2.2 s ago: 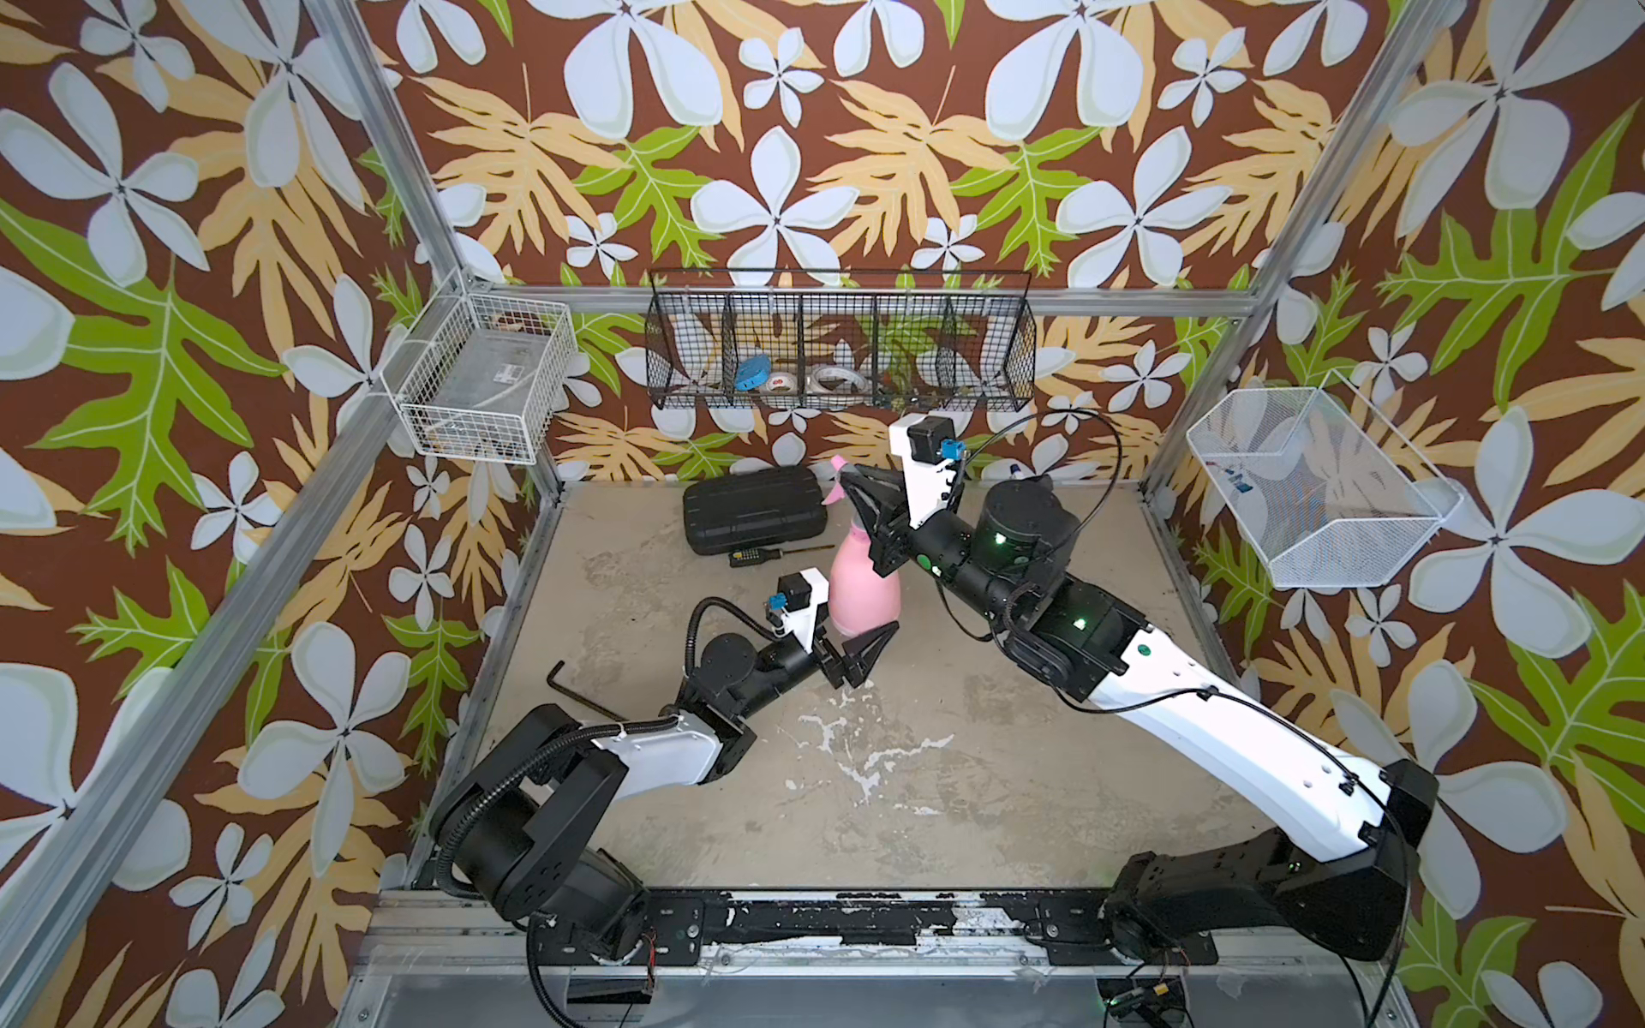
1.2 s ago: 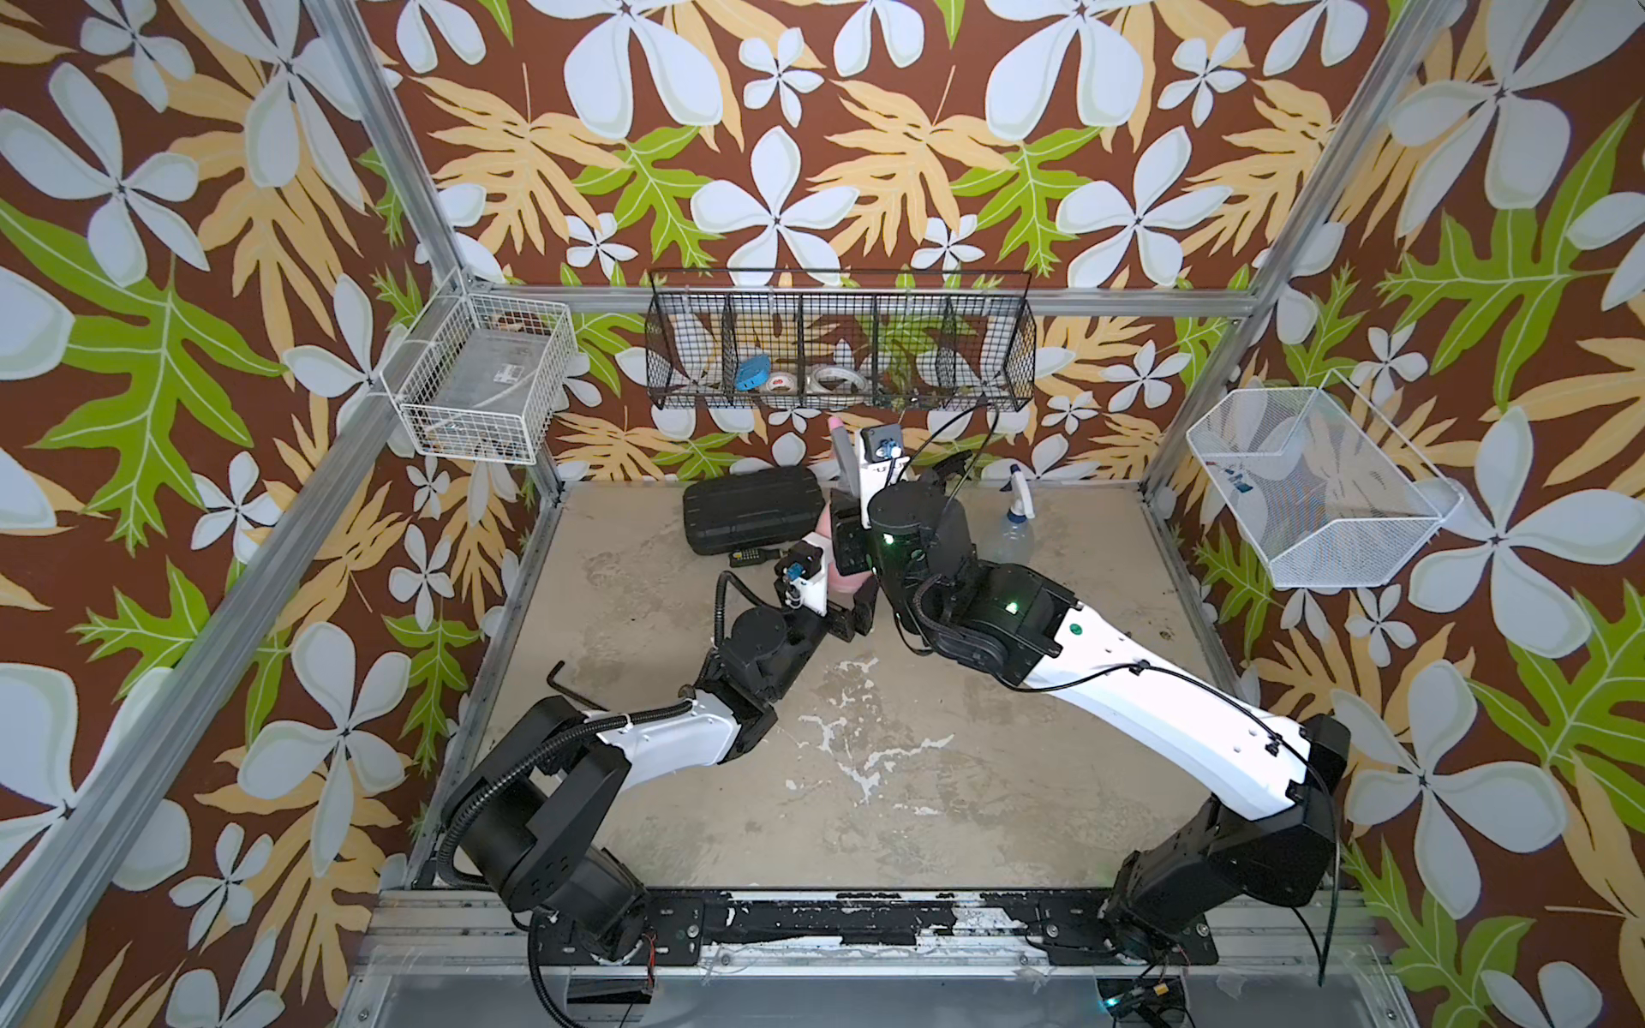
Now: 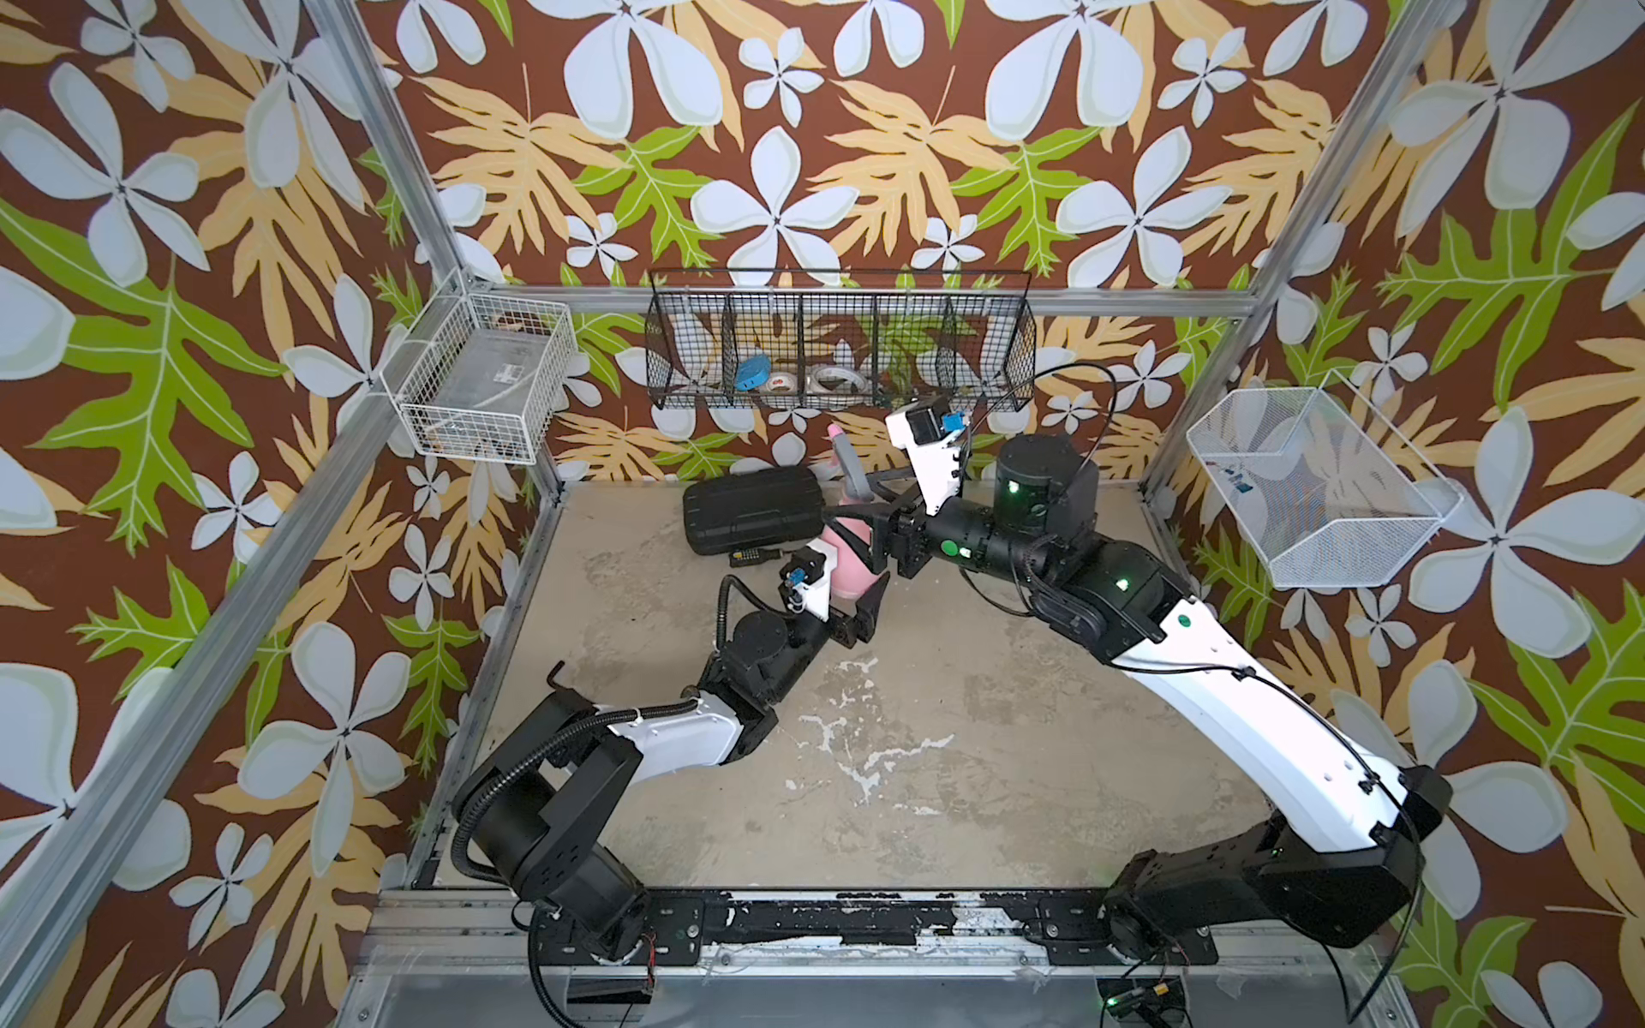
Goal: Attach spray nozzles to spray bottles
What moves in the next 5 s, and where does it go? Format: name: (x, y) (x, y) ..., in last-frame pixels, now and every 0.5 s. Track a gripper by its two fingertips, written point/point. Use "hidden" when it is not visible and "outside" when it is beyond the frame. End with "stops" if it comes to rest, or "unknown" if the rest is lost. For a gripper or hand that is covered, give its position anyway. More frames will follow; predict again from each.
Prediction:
grey and pink spray nozzle: (851, 465) (850, 477) (895, 496) (906, 500) (904, 497) (901, 493) (894, 492) (892, 496) (890, 498) (887, 501) (882, 487)
robot's left gripper: (836, 549)/(887, 575) (838, 550)/(889, 576) (847, 561)/(894, 596) (856, 569)/(897, 609) (860, 565)/(900, 604) (863, 563)/(902, 604) (864, 565)/(903, 605) (865, 571)/(903, 612) (865, 575)/(902, 616) (861, 576)/(898, 616) (855, 561)/(893, 599)
robot's right gripper: (823, 513)/(863, 482) (792, 517)/(828, 490) (868, 454)/(916, 429) (862, 488)/(895, 465) (876, 501)/(905, 480) (876, 498)/(894, 482) (872, 483)/(876, 480) (873, 485)/(880, 479) (871, 494)/(878, 488) (868, 495)/(875, 489) (862, 482)/(870, 475)

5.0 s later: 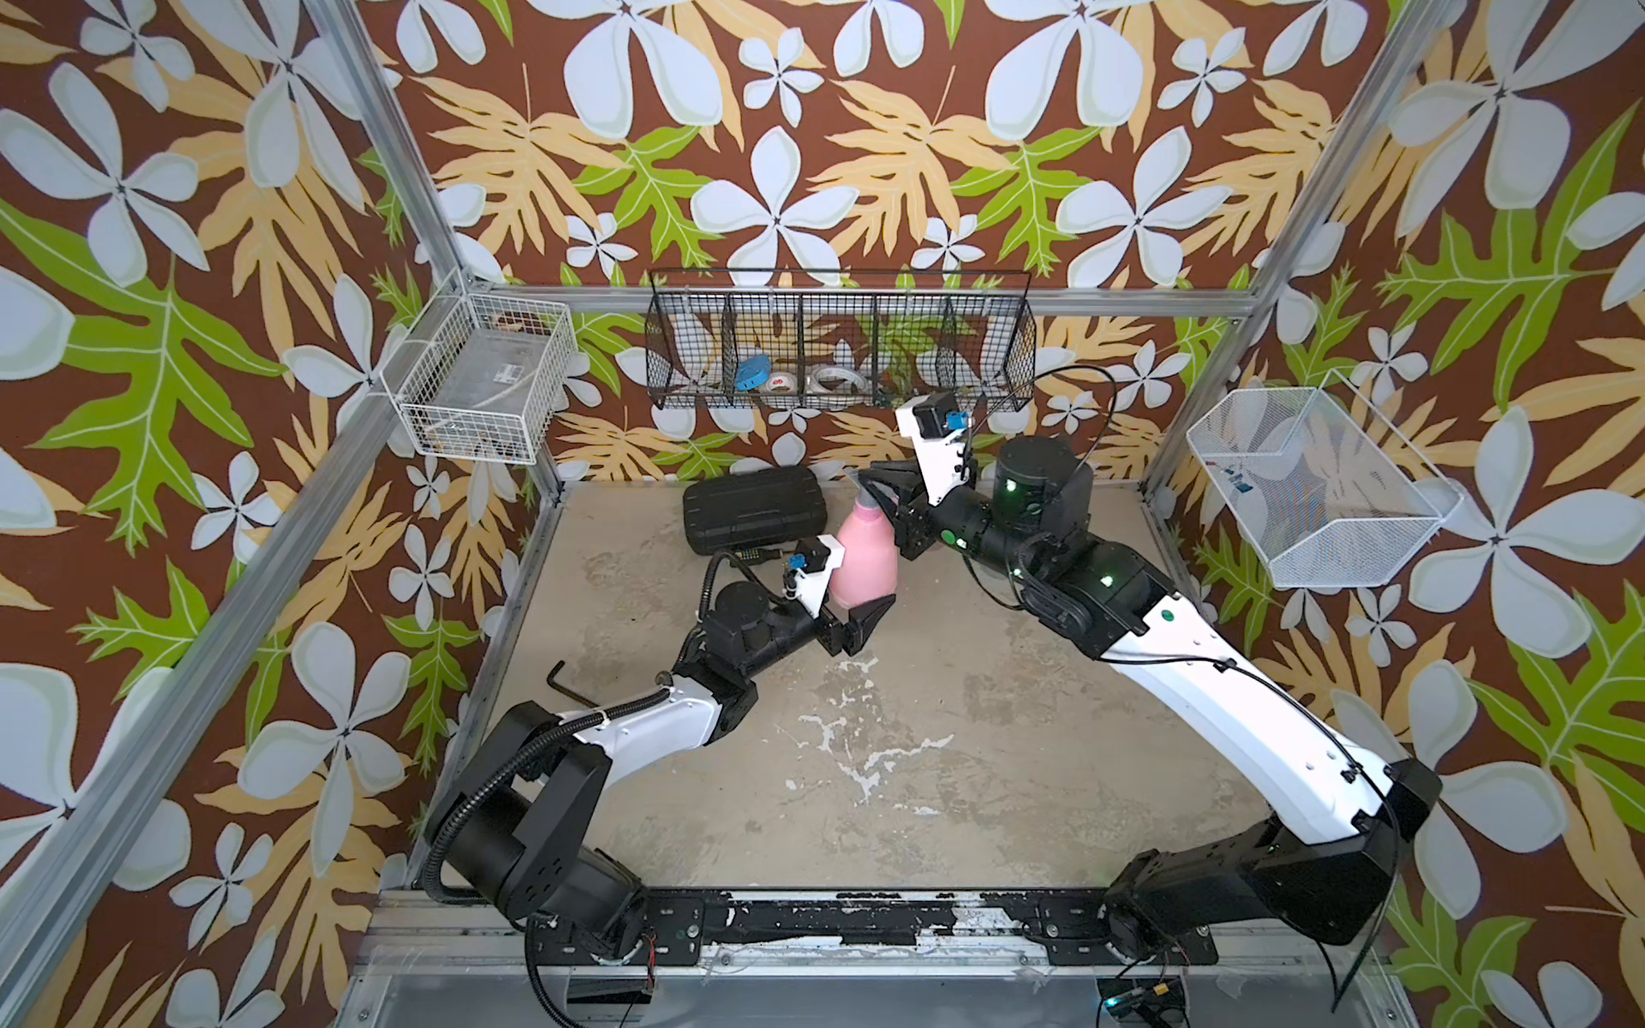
pink spray bottle: (864, 555) (866, 550) (864, 547) (864, 542) (869, 540) (866, 547) (874, 560) (881, 573) (886, 583) (882, 581) (876, 565)
grey and pink spray nozzle: (882, 486) (889, 478) (889, 478) (889, 478) (887, 475) (861, 481) (859, 492) (857, 503) (857, 509) (864, 496) (866, 475)
robot's left gripper: (854, 557)/(893, 595) (847, 556)/(893, 587) (849, 553)/(895, 584) (851, 546)/(897, 576) (853, 547)/(899, 578) (855, 545)/(901, 576) (874, 566)/(909, 608) (892, 583)/(915, 630) (891, 583)/(913, 631) (882, 582)/(905, 630) (879, 575)/(903, 620)
robot's right gripper: (861, 480)/(869, 474) (876, 472)/(887, 471) (870, 483)/(902, 482) (864, 503)/(913, 487) (865, 500)/(899, 485) (837, 508)/(866, 493) (876, 508)/(916, 466) (865, 529)/(891, 488) (861, 518)/(871, 502) (869, 512)/(878, 498) (872, 495)/(882, 483)

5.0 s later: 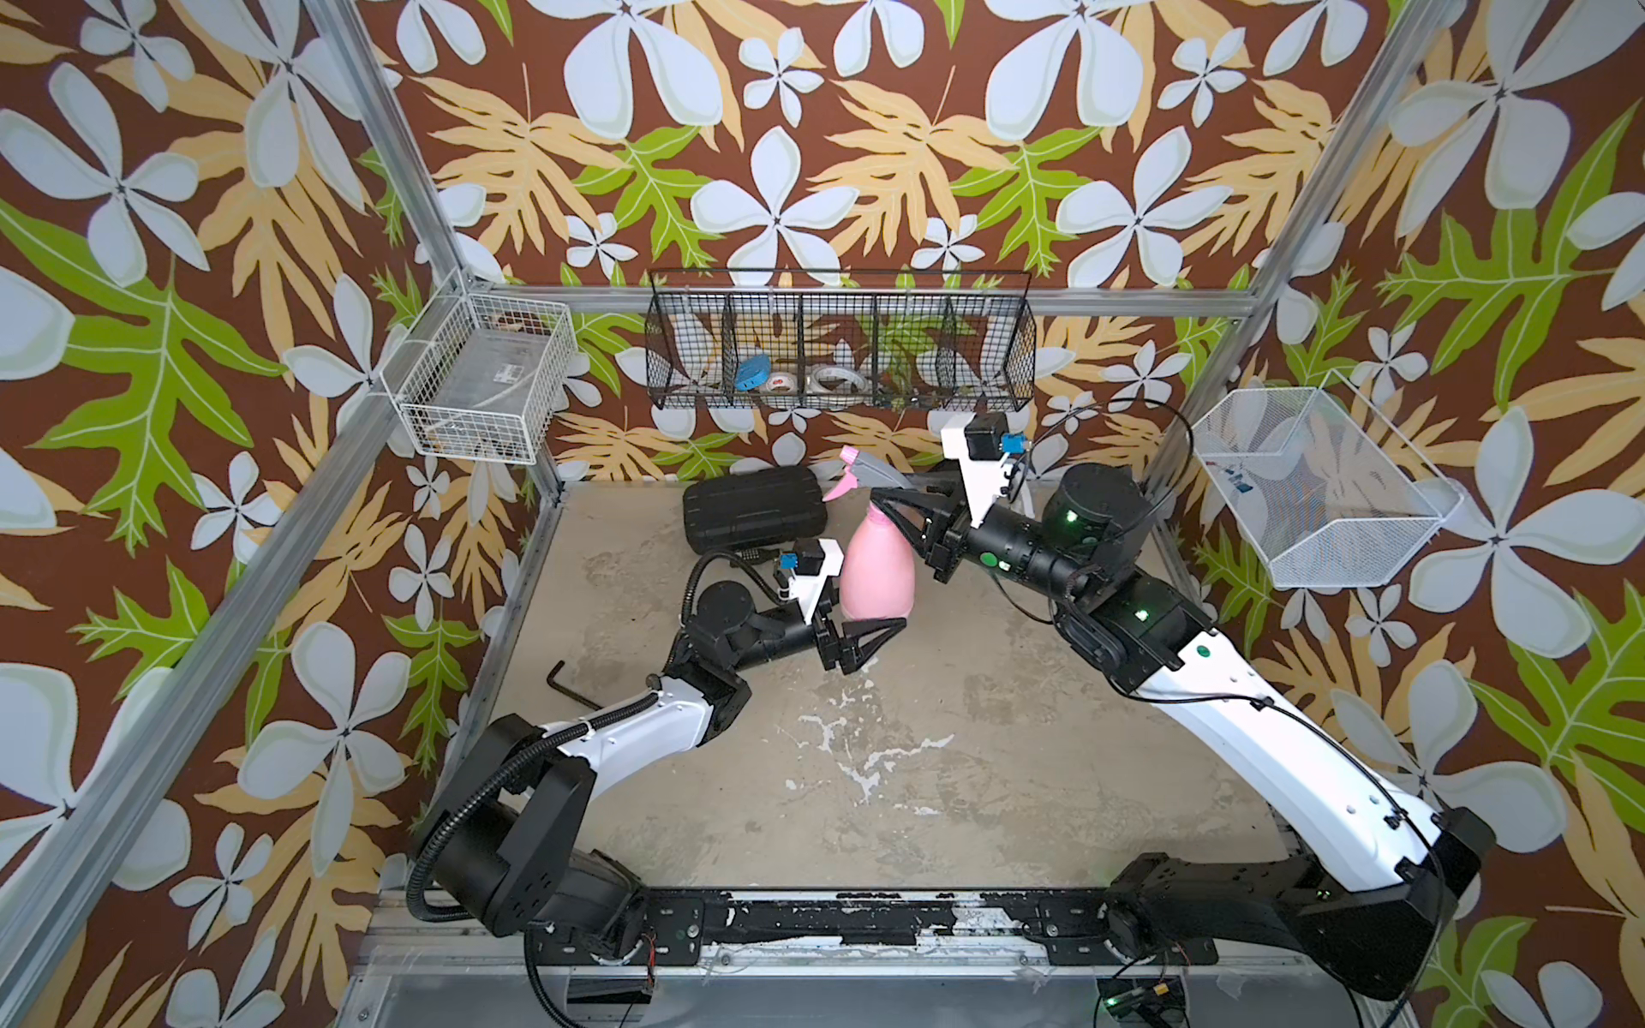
grey and pink spray nozzle: (866, 475) (861, 465) (873, 449) (885, 455) (883, 458) (871, 452) (864, 447) (866, 447) (869, 463) (890, 471) (912, 480)
robot's left gripper: (879, 575)/(903, 620) (872, 564)/(901, 606) (851, 549)/(893, 581) (835, 552)/(882, 581) (850, 557)/(892, 589) (854, 544)/(896, 580) (855, 535)/(897, 573) (855, 537)/(897, 574) (856, 540)/(898, 576) (867, 551)/(904, 593) (880, 557)/(911, 602)
robot's right gripper: (872, 495)/(882, 483) (866, 483)/(878, 474) (871, 469)/(888, 469) (874, 475)/(891, 479) (874, 477)/(892, 478) (855, 488)/(888, 485) (853, 512)/(913, 485) (851, 500)/(896, 470) (783, 524)/(822, 493) (903, 449)/(955, 418) (883, 492)/(908, 461)

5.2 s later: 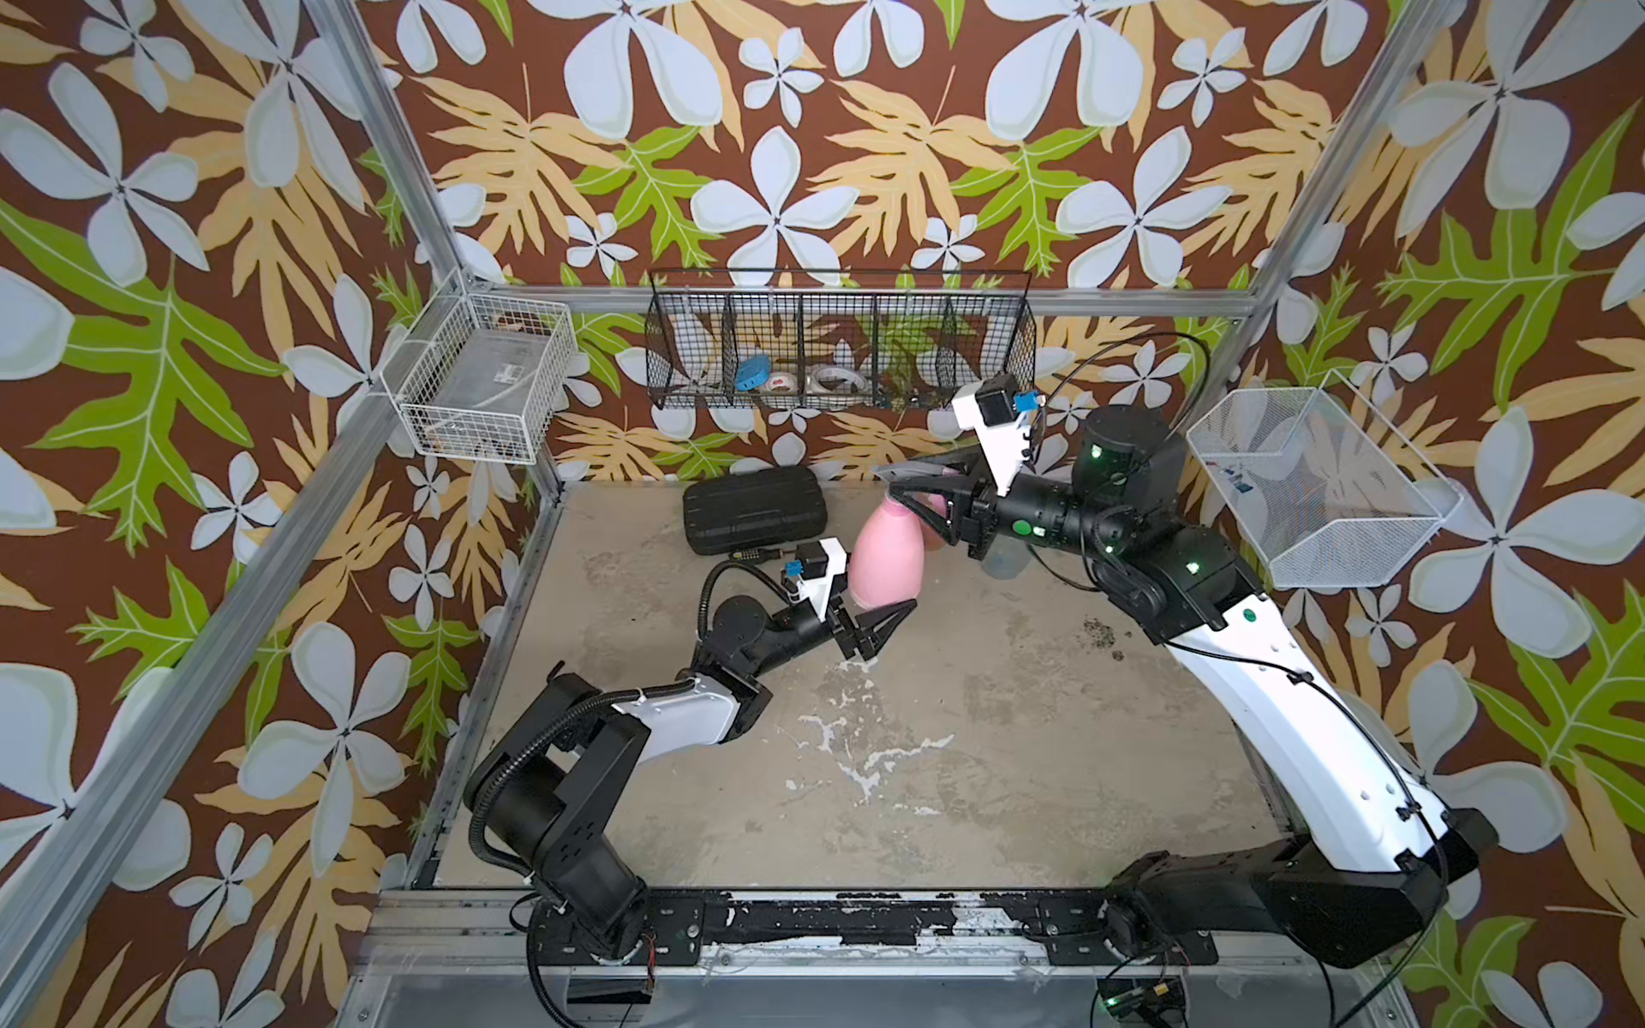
grey and pink spray nozzle: (920, 483) (920, 481) (920, 481) (917, 477) (909, 467) (897, 467) (884, 469) (871, 473) (857, 476) (843, 480) (843, 480)
robot's left gripper: (884, 556)/(913, 601) (886, 553)/(915, 598) (887, 554)/(917, 599) (884, 554)/(914, 595) (857, 537)/(902, 571) (849, 545)/(900, 575) (857, 541)/(901, 575) (867, 541)/(908, 578) (868, 552)/(896, 593) (882, 569)/(897, 616) (885, 566)/(899, 613)
robot's right gripper: (891, 487)/(907, 467) (886, 484)/(898, 471) (888, 480)/(895, 474) (886, 481)/(897, 473) (883, 466)/(898, 465) (892, 476)/(907, 479) (877, 491)/(932, 474) (809, 520)/(848, 494) (896, 480)/(944, 445) (860, 505)/(887, 462) (834, 505)/(850, 472)

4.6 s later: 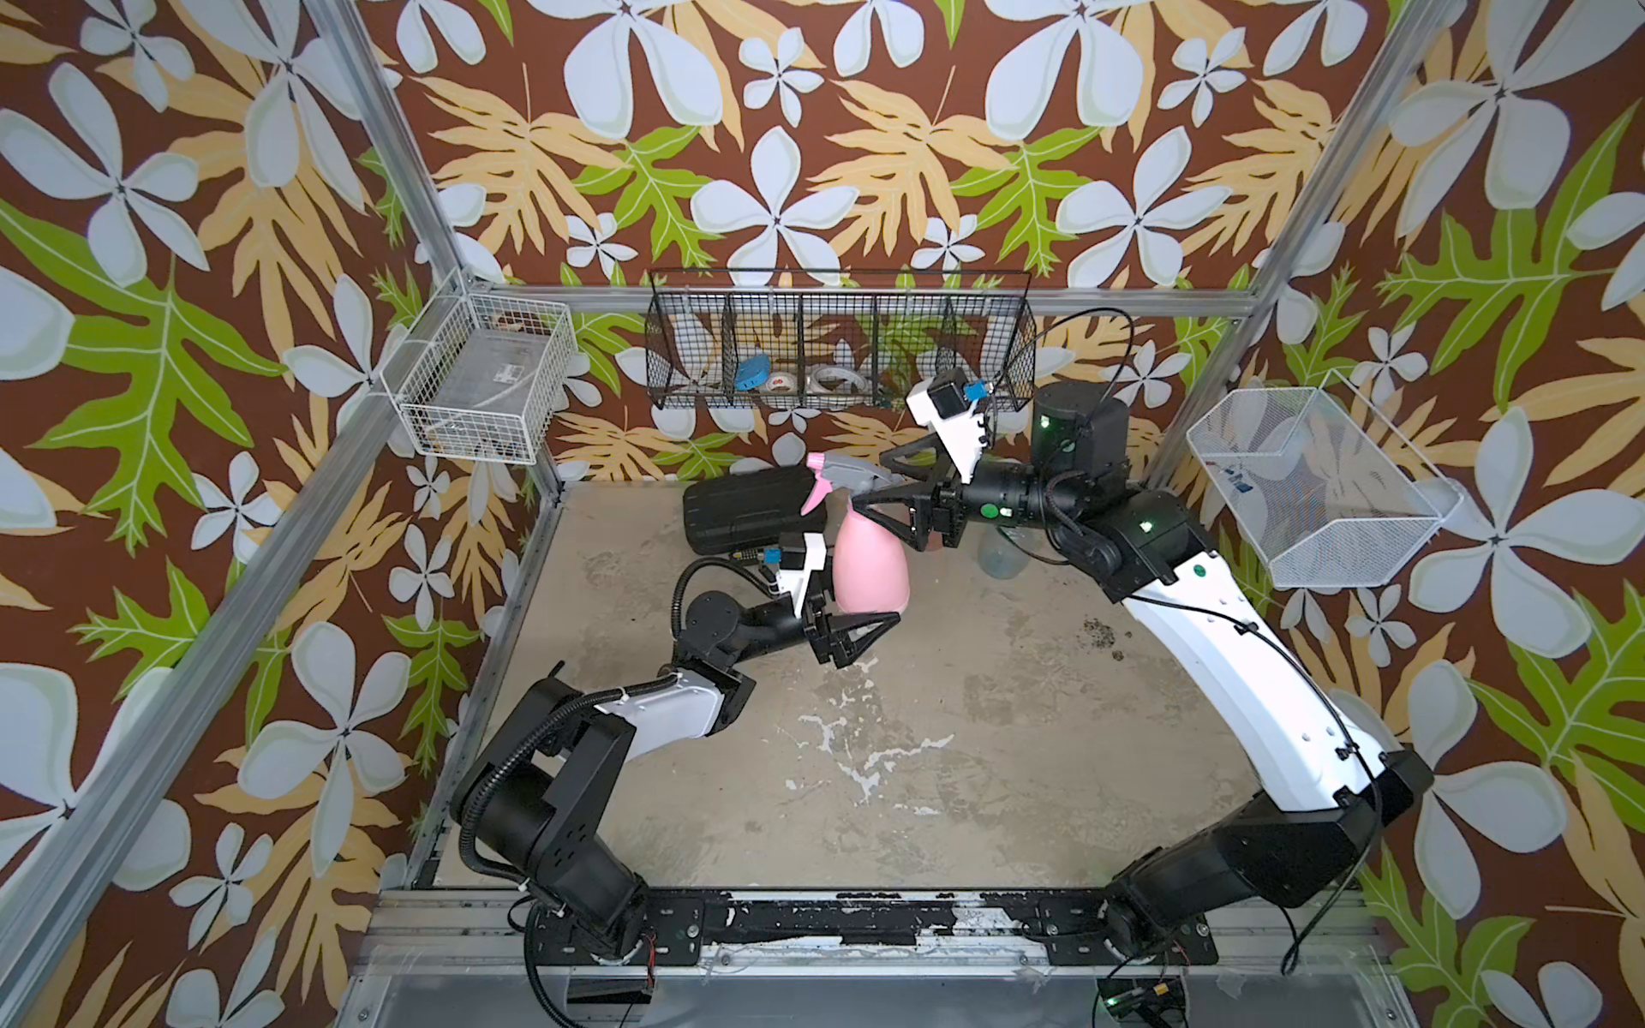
pink spray bottle: (871, 563) (873, 562) (875, 561) (874, 555) (866, 544) (856, 540) (838, 522) (851, 540) (861, 546) (870, 558) (871, 560)
grey and pink spray nozzle: (840, 481) (843, 480) (846, 479) (848, 470) (853, 452) (866, 445) (833, 429) (866, 457) (888, 462) (900, 473) (894, 480)
robot's left gripper: (882, 569)/(897, 616) (885, 565)/(900, 612) (888, 567)/(902, 614) (888, 566)/(902, 611) (858, 541)/(891, 579) (831, 541)/(881, 571) (825, 525)/(875, 554) (840, 537)/(886, 568) (850, 545)/(891, 580) (874, 567)/(896, 614) (879, 570)/(898, 617)
robot's right gripper: (854, 502)/(879, 461) (835, 502)/(848, 475) (840, 499)/(848, 483) (843, 499)/(853, 482) (838, 468)/(856, 457) (852, 469)/(874, 469) (881, 515)/(926, 489) (825, 494)/(846, 473) (857, 485)/(896, 449) (873, 497)/(896, 460) (855, 498)/(861, 485)

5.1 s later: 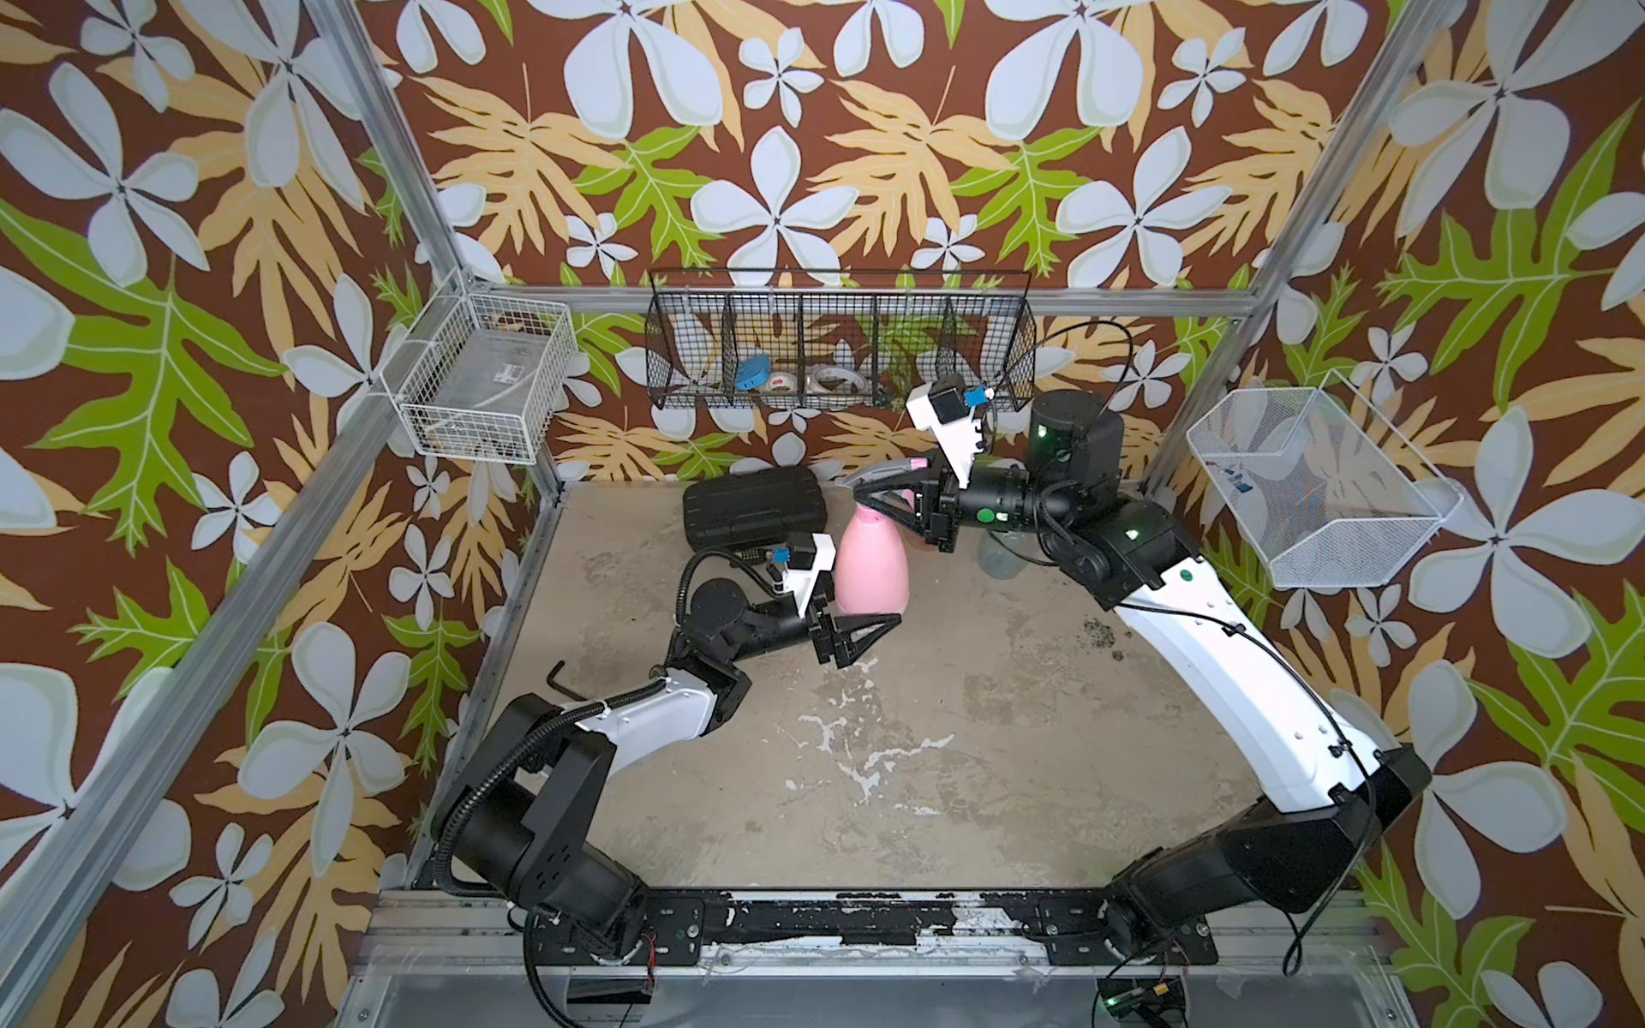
pink spray bottle: (871, 560) (861, 552) (839, 538) (833, 535) (835, 547) (861, 558) (874, 567) (879, 566) (872, 552) (857, 545) (851, 553)
grey and pink spray nozzle: (892, 481) (881, 475) (853, 464) (841, 462) (833, 473) (848, 488) (855, 493) (860, 486) (859, 461) (862, 445) (871, 452)
robot's left gripper: (879, 571)/(898, 617) (863, 556)/(890, 599) (828, 540)/(871, 571) (834, 540)/(876, 570) (845, 541)/(884, 572) (863, 559)/(893, 601) (889, 578)/(901, 626) (895, 581)/(905, 628) (866, 547)/(896, 590) (835, 544)/(890, 570) (813, 554)/(884, 581)
robot's right gripper: (855, 493)/(859, 484) (849, 485)/(859, 475) (835, 468)/(851, 465) (851, 495)/(896, 473) (800, 523)/(819, 504) (889, 494)/(924, 462) (856, 511)/(869, 479) (846, 510)/(851, 498) (853, 483)/(865, 470) (851, 471)/(871, 468) (858, 483)/(878, 484)

